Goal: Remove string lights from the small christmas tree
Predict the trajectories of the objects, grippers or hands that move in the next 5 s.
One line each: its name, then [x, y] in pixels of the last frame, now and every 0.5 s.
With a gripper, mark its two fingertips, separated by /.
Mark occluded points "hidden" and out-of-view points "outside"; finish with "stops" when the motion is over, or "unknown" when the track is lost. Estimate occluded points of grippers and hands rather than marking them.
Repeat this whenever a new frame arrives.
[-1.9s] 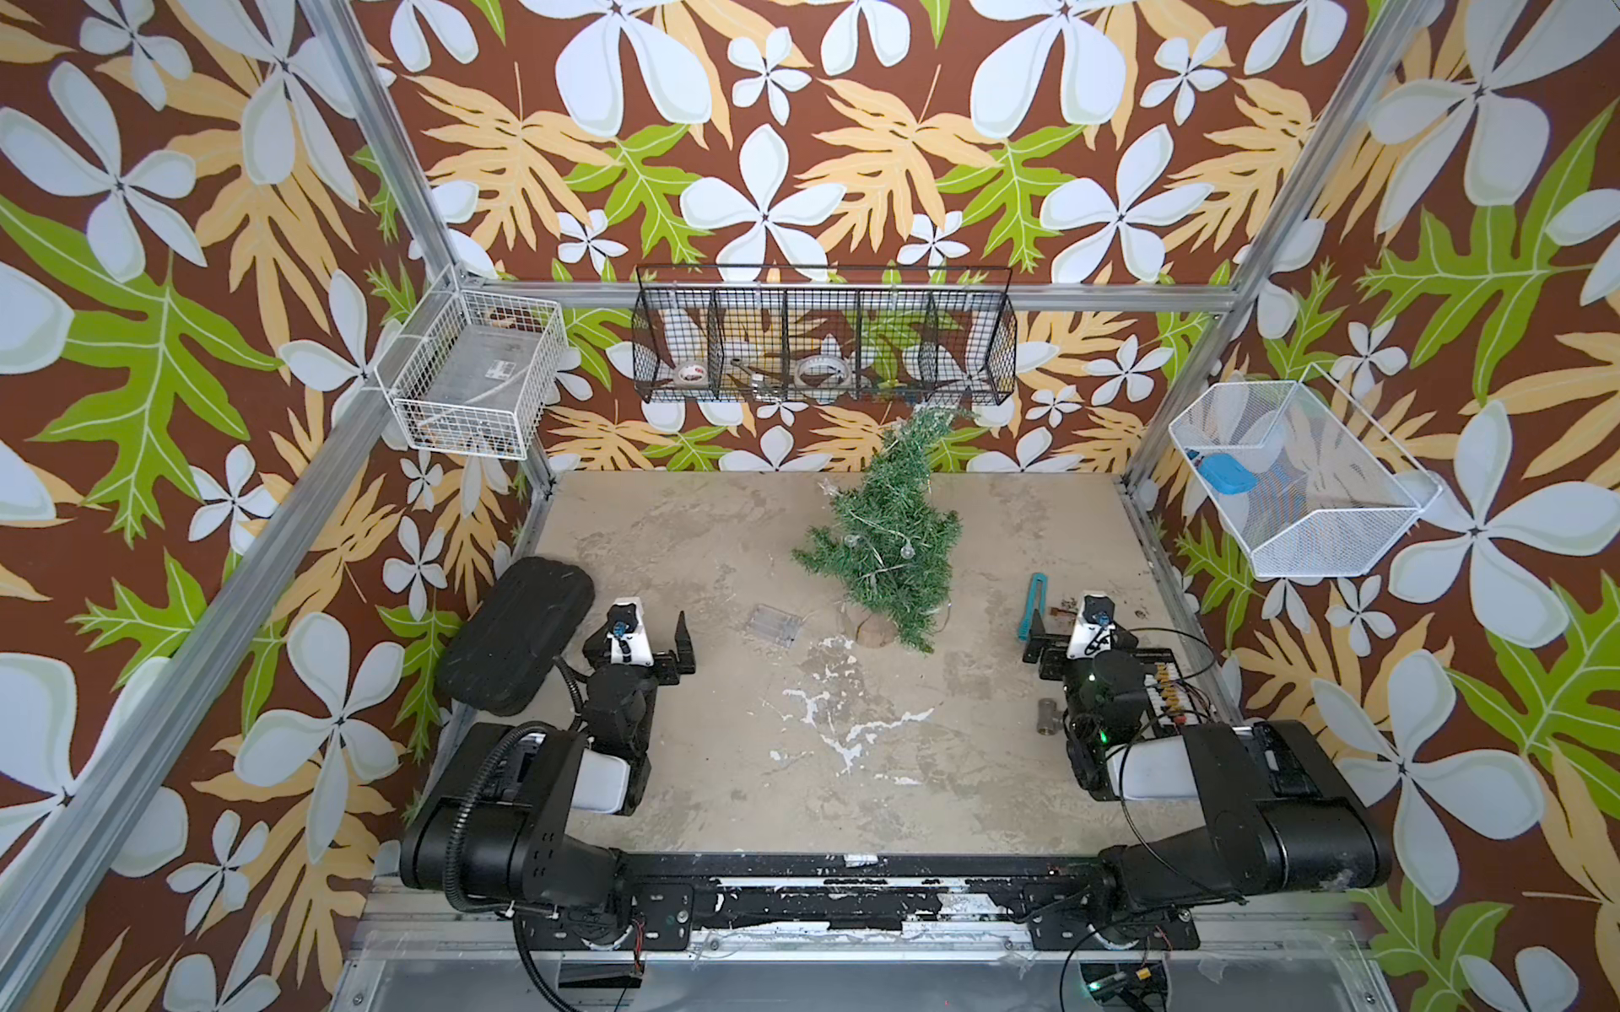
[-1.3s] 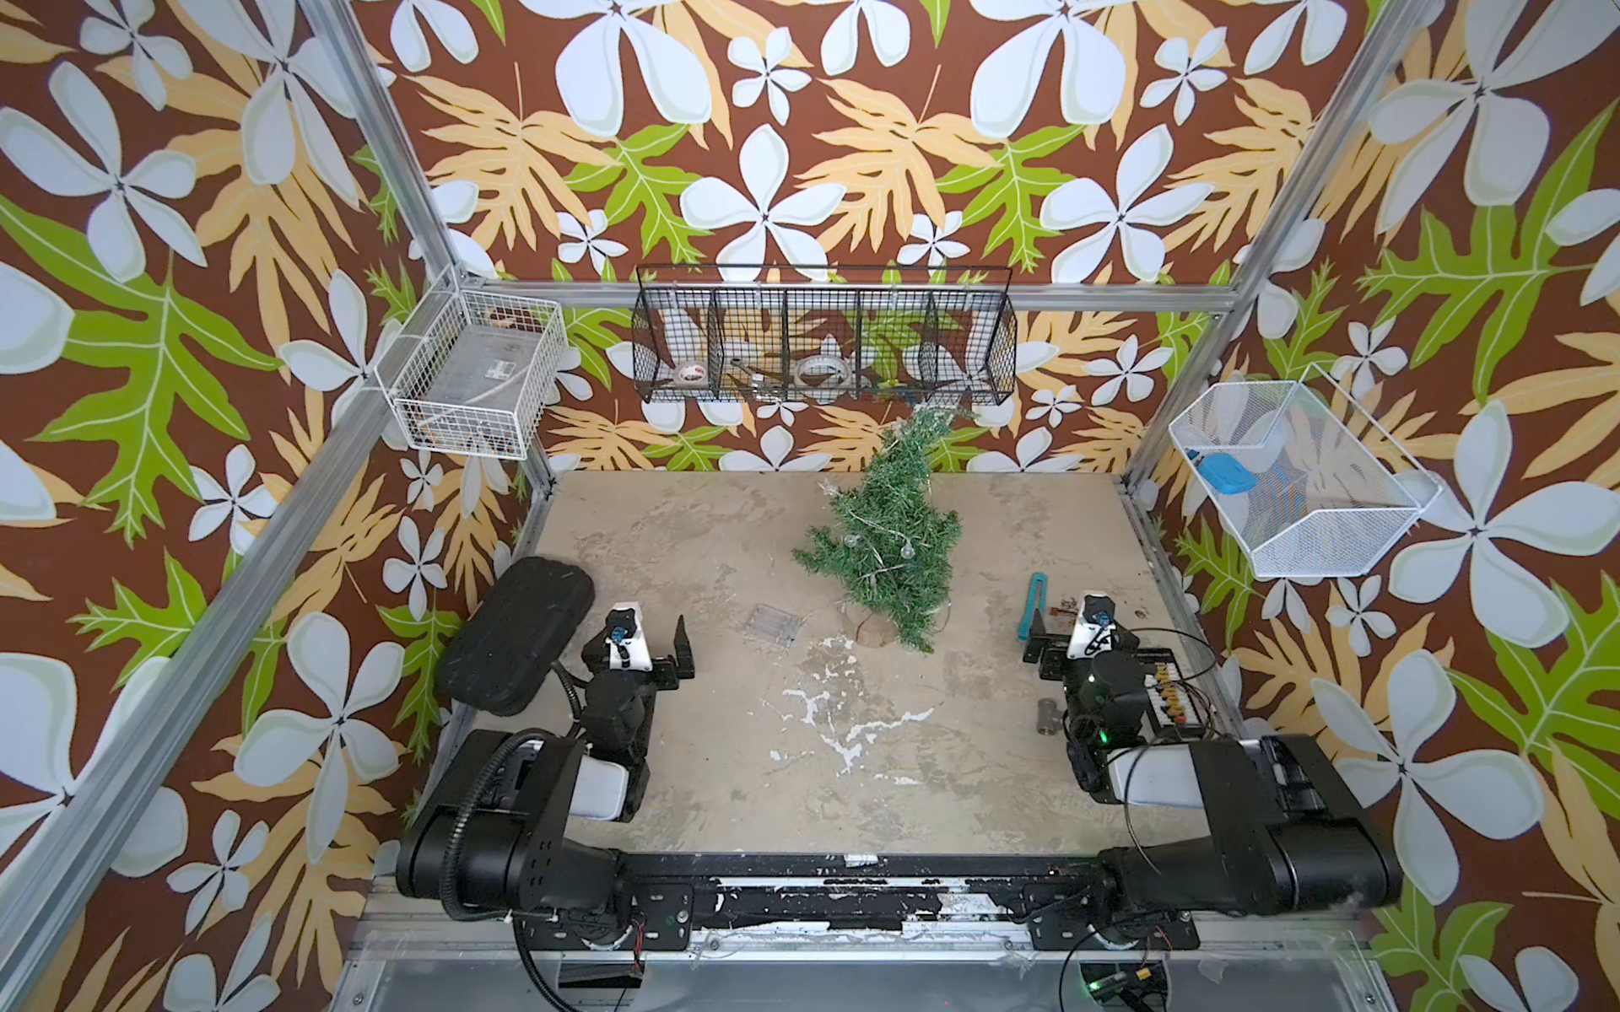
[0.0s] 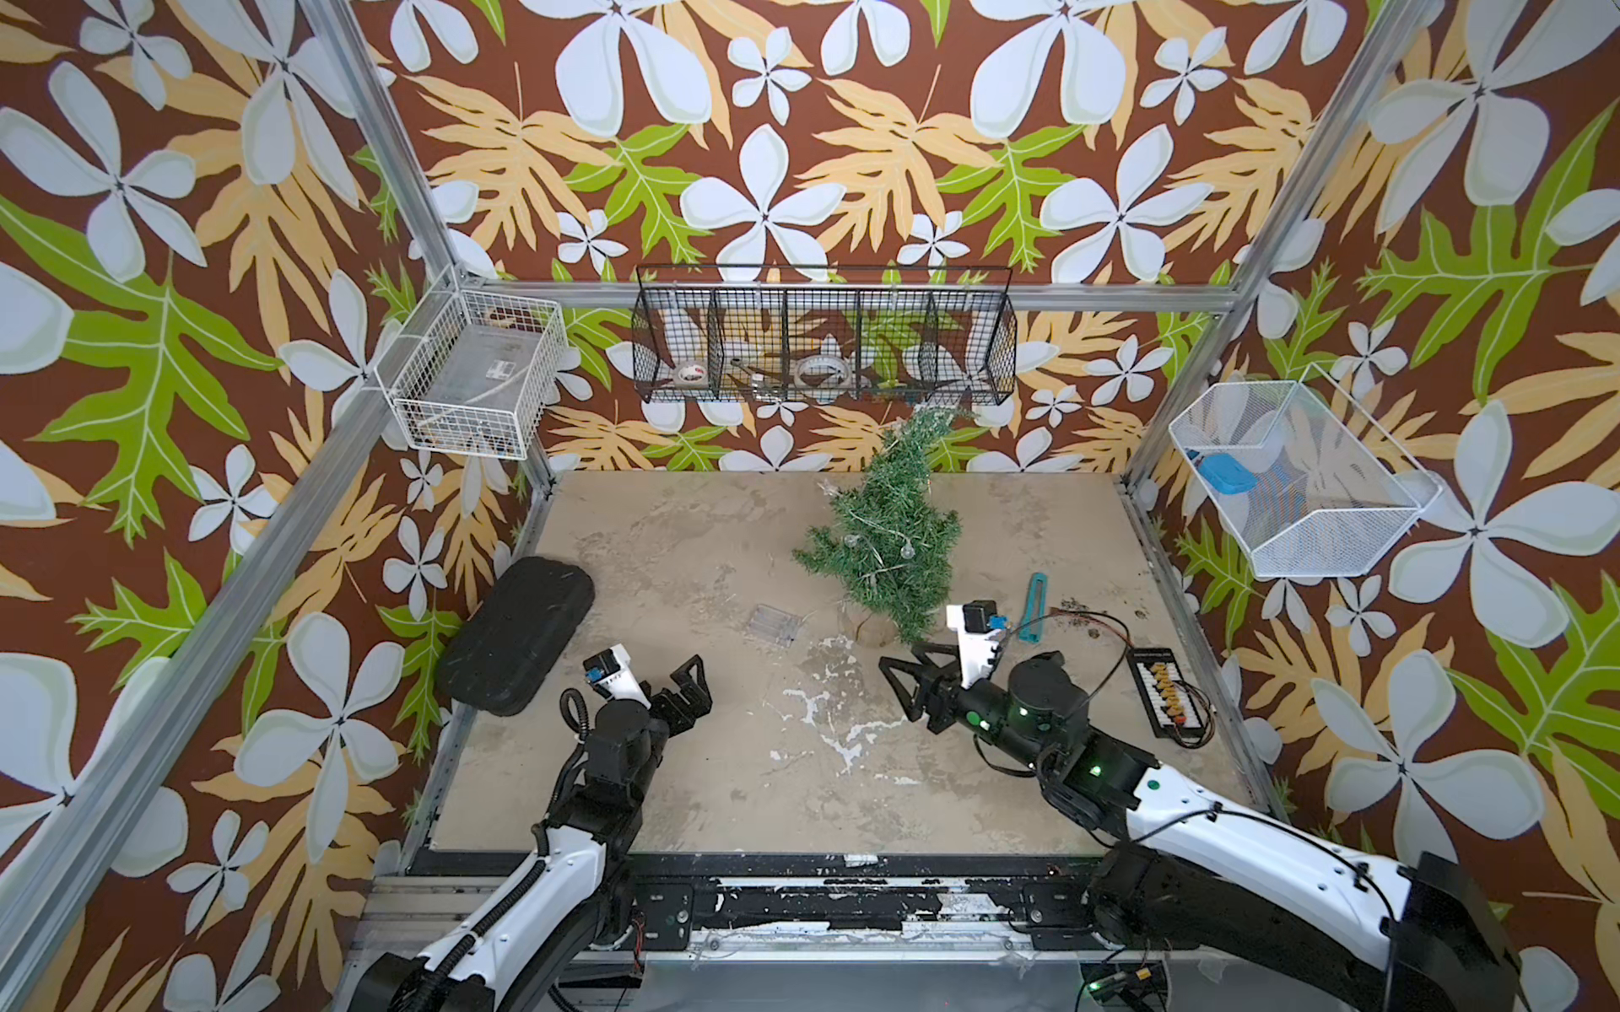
clear string lights: [876, 529] [876, 529] [876, 529] [876, 529] [876, 529] [880, 524] [902, 520] [909, 526] [906, 538] [903, 549] [905, 554]
robot's left gripper: [649, 683]/[698, 659] [654, 687]/[697, 664] [673, 679]/[714, 658] [674, 675]/[714, 655] [675, 676]/[715, 656] [676, 676]/[716, 656] [676, 678]/[716, 658] [676, 679]/[716, 659] [675, 681]/[715, 661] [710, 652]/[741, 637] [735, 636]/[767, 624]
robot's right gripper: [882, 660]/[913, 647] [834, 642]/[864, 633] [816, 625]/[856, 620] [828, 624]/[830, 624] [847, 623]/[849, 623] [909, 534]/[910, 534] [1001, 479]/[1004, 478] [1020, 446]/[1023, 445] [872, 592]/[873, 590] [918, 677]/[920, 675] [1063, 652]/[1066, 653]

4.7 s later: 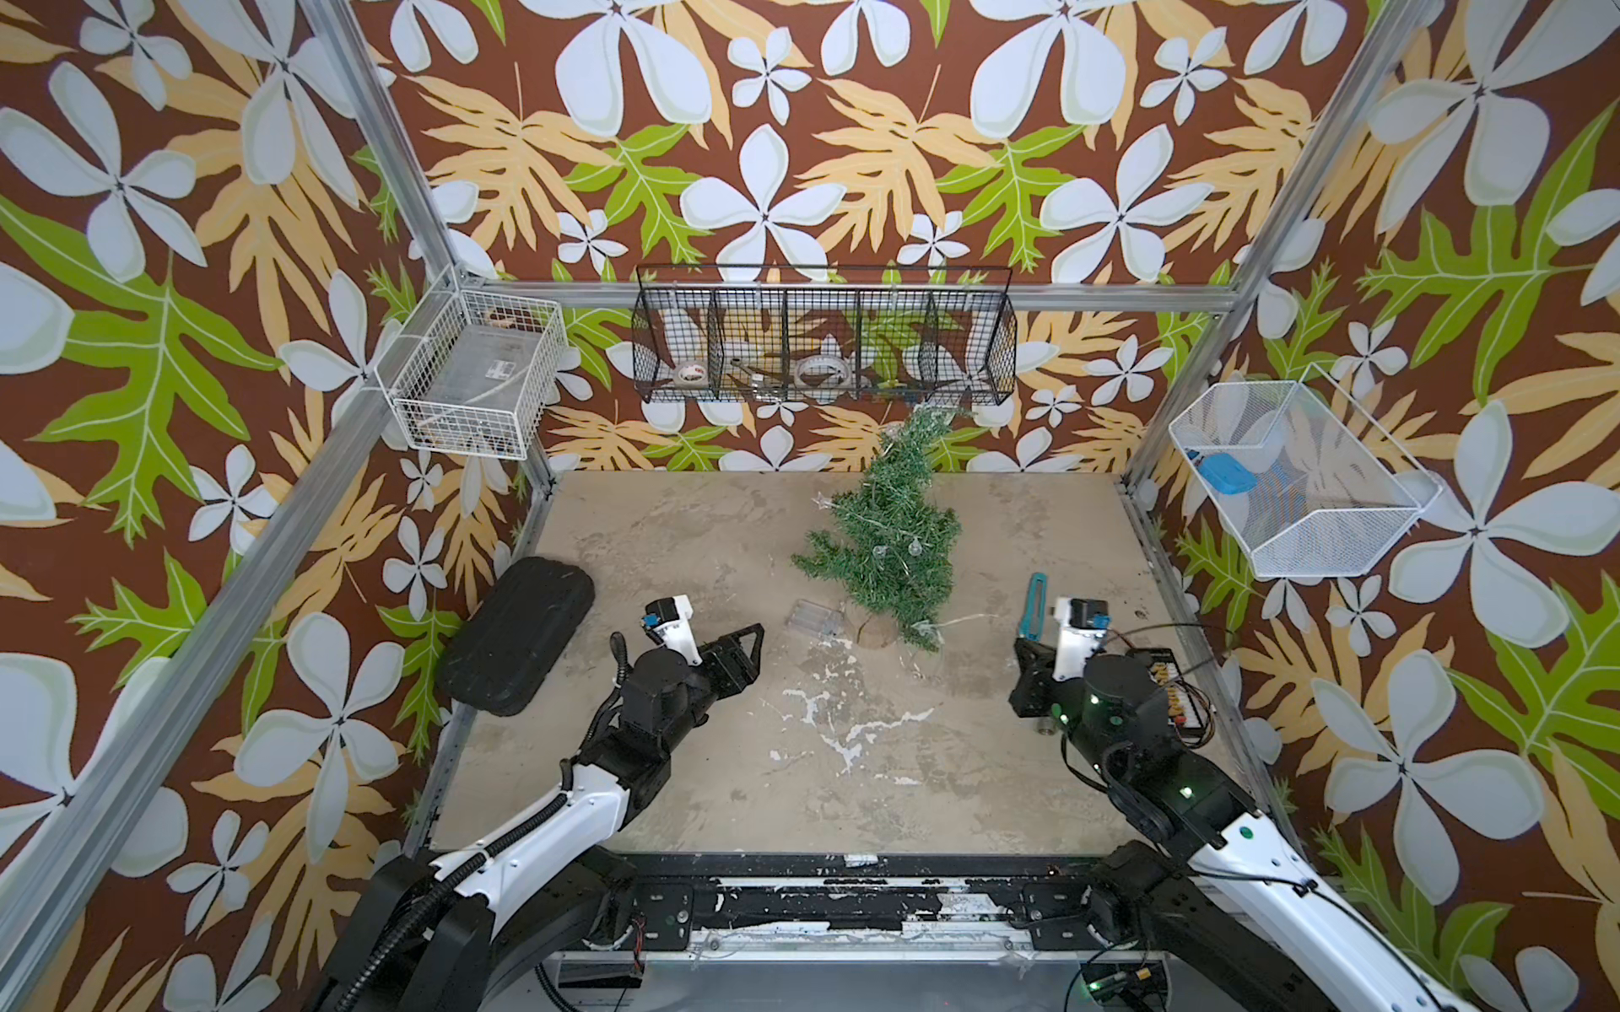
clear string lights: [901, 554] [903, 554] [900, 554] [899, 554] [899, 554] [899, 554] [899, 550] [899, 538] [902, 523] [904, 509] [892, 489]
robot's left gripper: [730, 641]/[761, 629] [733, 639]/[765, 628] [684, 673]/[716, 658] [665, 688]/[701, 674] stops
robot's right gripper: [1014, 643]/[1017, 643] [1042, 653]/[1045, 654] [982, 651]/[985, 652] [952, 664]/[961, 664] [925, 651]/[950, 650] [921, 642]/[947, 640] [934, 629]/[935, 630] [976, 561]/[977, 561] [1033, 478]/[1035, 479] [993, 402]/[995, 403] [927, 308]/[929, 309]

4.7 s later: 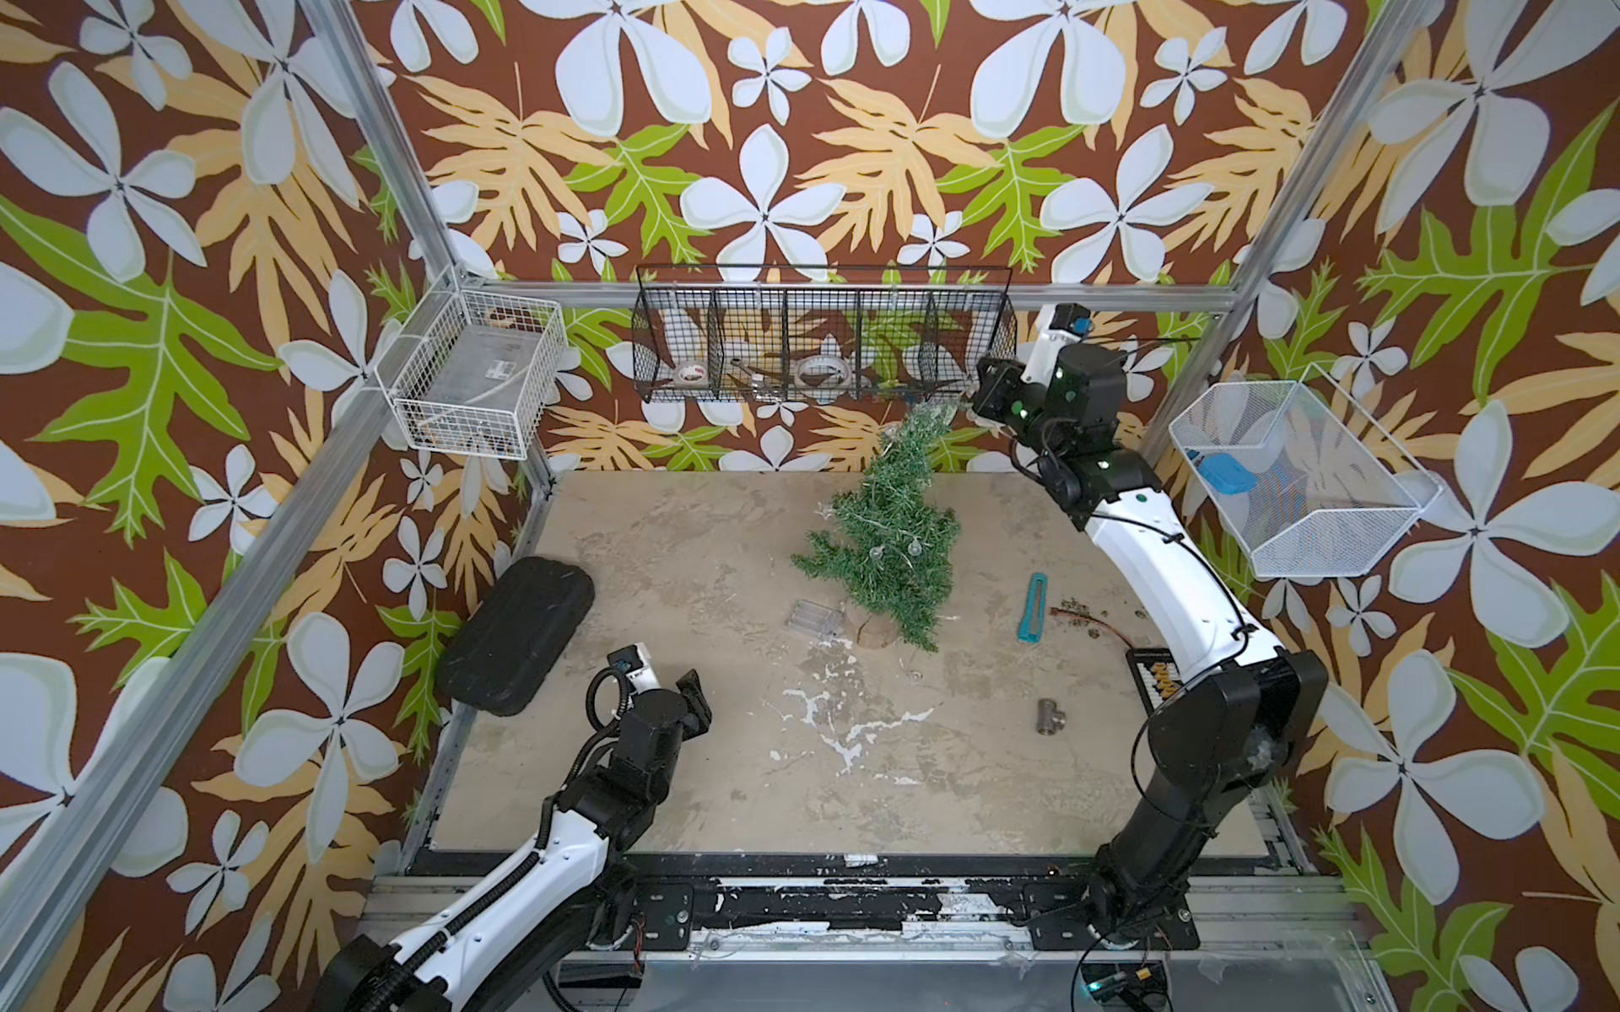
clear string lights: [901, 498] [886, 483] [863, 486] [833, 493] [840, 544] [902, 565] [894, 576] [875, 584] stops
robot's left gripper: [661, 688]/[696, 674] [660, 689]/[695, 676] [661, 689]/[696, 676] [661, 688]/[696, 675] [661, 689]/[695, 676] [663, 689]/[697, 677] [665, 691]/[699, 678] [665, 691]/[700, 678] [698, 671]/[734, 656] [778, 643]/[816, 643] [813, 631]/[844, 639]
robot's right gripper: [977, 361]/[979, 362] [915, 307]/[917, 307] [832, 324]/[833, 324] [751, 390]/[752, 389] [793, 490]/[794, 488] [981, 553]/[983, 552] [970, 615]/[972, 614] [892, 662]/[893, 661] [917, 648]/[918, 647] [945, 660]/[946, 659] [942, 665]/[944, 665]

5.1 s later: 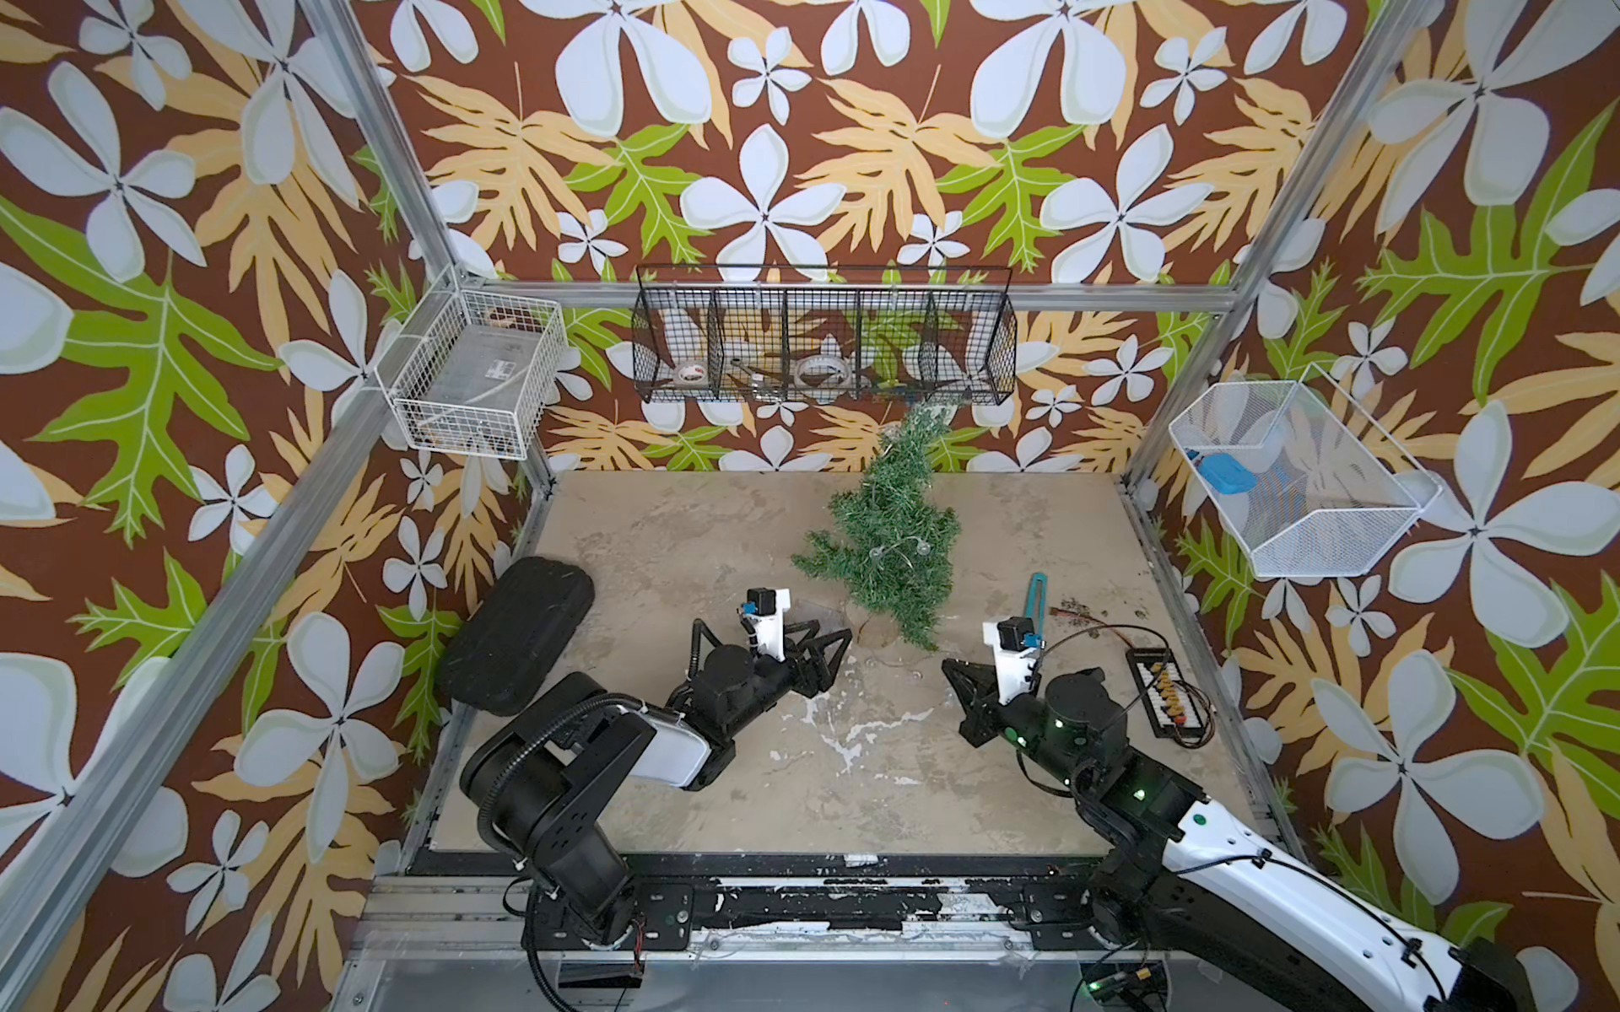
clear string lights: [886, 589] [886, 589] [886, 589] [886, 589] [907, 596] [913, 601] [911, 602] [911, 595] [920, 584] [936, 563] [952, 512]
robot's left gripper: [820, 624]/[850, 634] [837, 614]/[860, 621] [835, 627]/[837, 627] [809, 604]/[811, 605] [872, 607]/[874, 608] [924, 622]/[925, 623] [928, 631]/[929, 631] [934, 637]/[936, 638] [926, 637]/[936, 641] [865, 620]/[891, 629] [775, 633]/[807, 633]
robot's right gripper: [942, 665]/[944, 664] [949, 658]/[950, 658] [947, 658]/[948, 657] [944, 651]/[946, 651] [964, 616]/[965, 616] [956, 621]/[957, 621] [945, 618]/[947, 616] [939, 604]/[942, 602] [955, 587]/[956, 586] [981, 536]/[983, 535] [1013, 435]/[1015, 436]

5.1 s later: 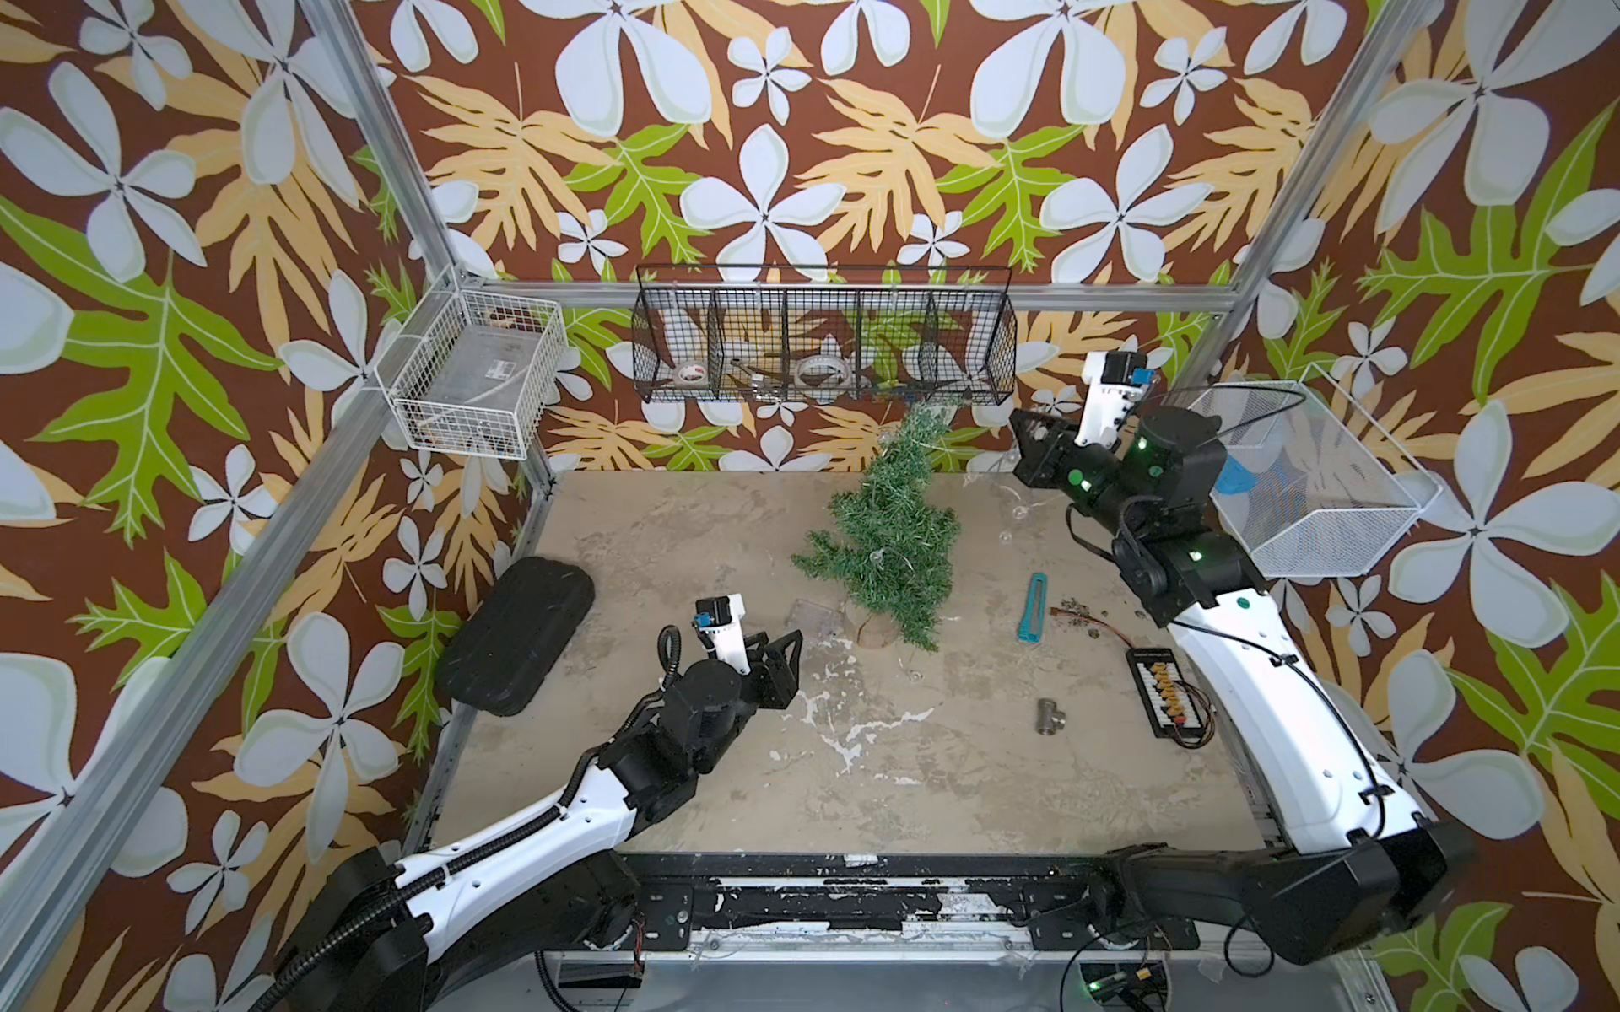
clear string lights: [954, 498] [941, 448] [931, 458] [928, 465] [951, 467] [954, 467] [937, 458] [911, 445] [896, 437] [853, 451] [835, 502]
robot's left gripper: [769, 636]/[801, 636] [754, 659]/[785, 658] [722, 685]/[745, 684] stops
robot's right gripper: [1011, 414]/[1013, 414] [1010, 303]/[1012, 303] [990, 343]/[992, 344] [982, 357]/[984, 358] [1022, 360]/[1024, 361] [1025, 336]/[1027, 336] [1000, 316]/[1002, 316] [913, 289]/[915, 288] [883, 263]/[885, 263] [808, 284]/[810, 282] [803, 389]/[806, 387]

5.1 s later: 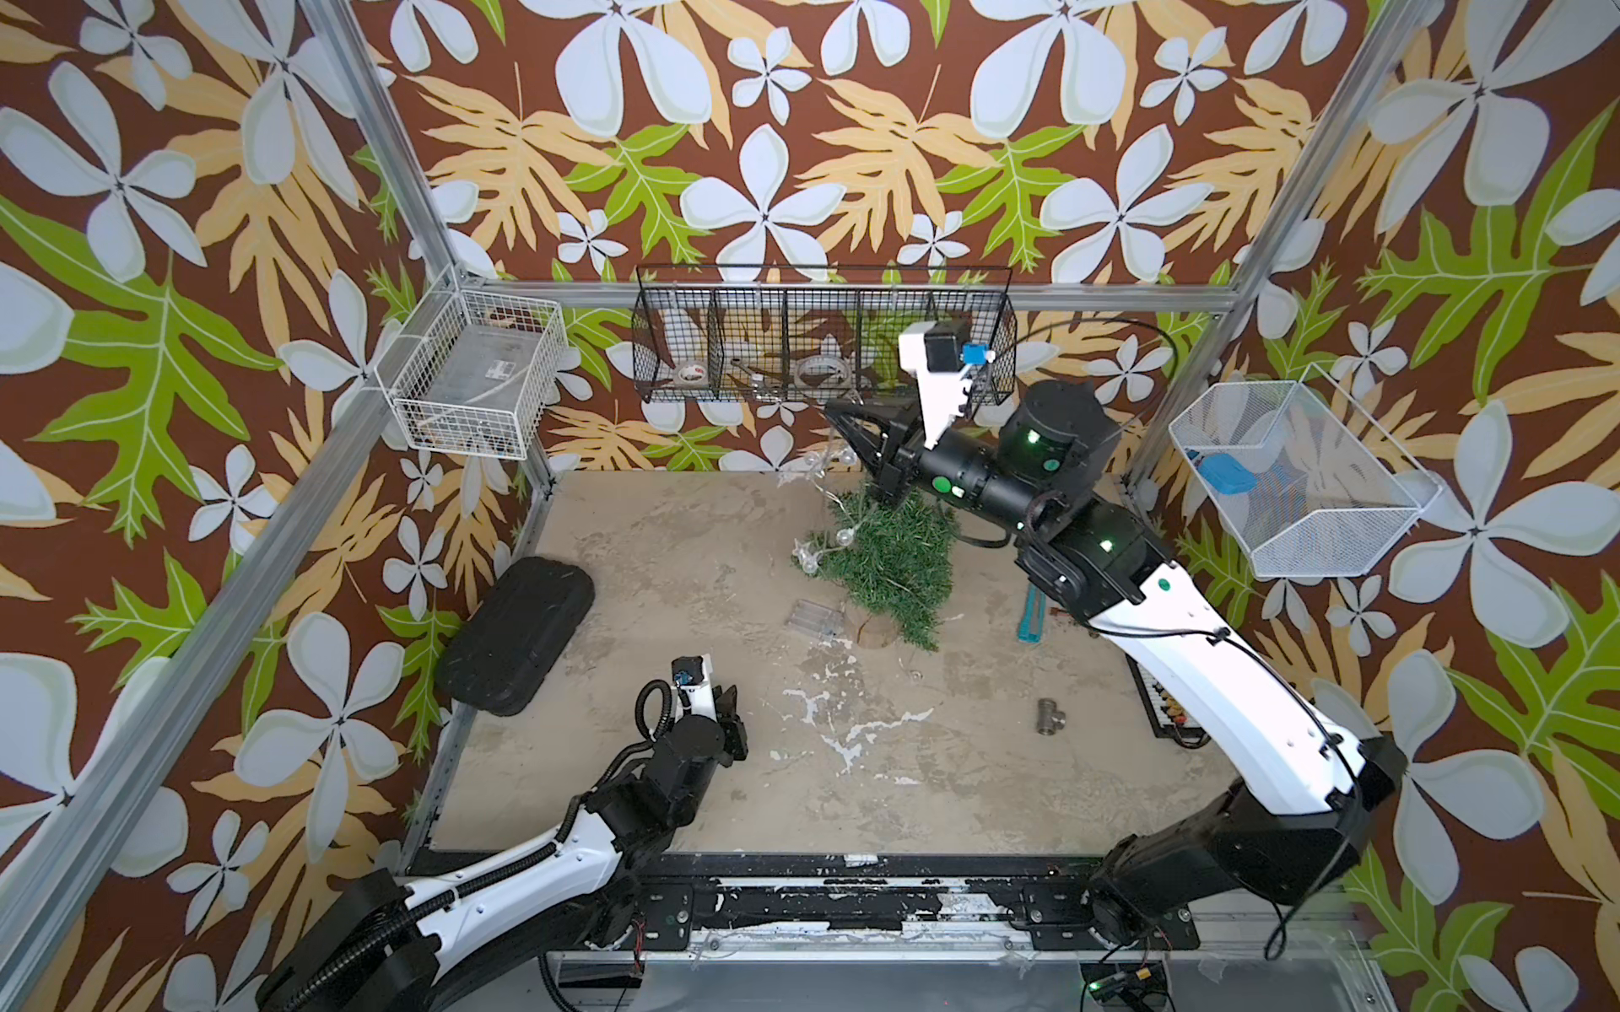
clear string lights: [833, 514] [888, 536] [942, 558] [943, 567] [907, 535] [878, 487] [876, 449] [882, 443] [921, 464] [978, 499] [967, 534]
robot's right gripper: [823, 410]/[825, 409] [952, 469]/[954, 468] [1108, 489]/[1110, 489] [1026, 495]/[1027, 495] [916, 452]/[918, 451] [865, 337]/[867, 336] [845, 282]/[848, 281] [882, 255]/[885, 254] [935, 317]/[938, 316] [1096, 385]/[1099, 385] [1033, 458]/[1035, 457]

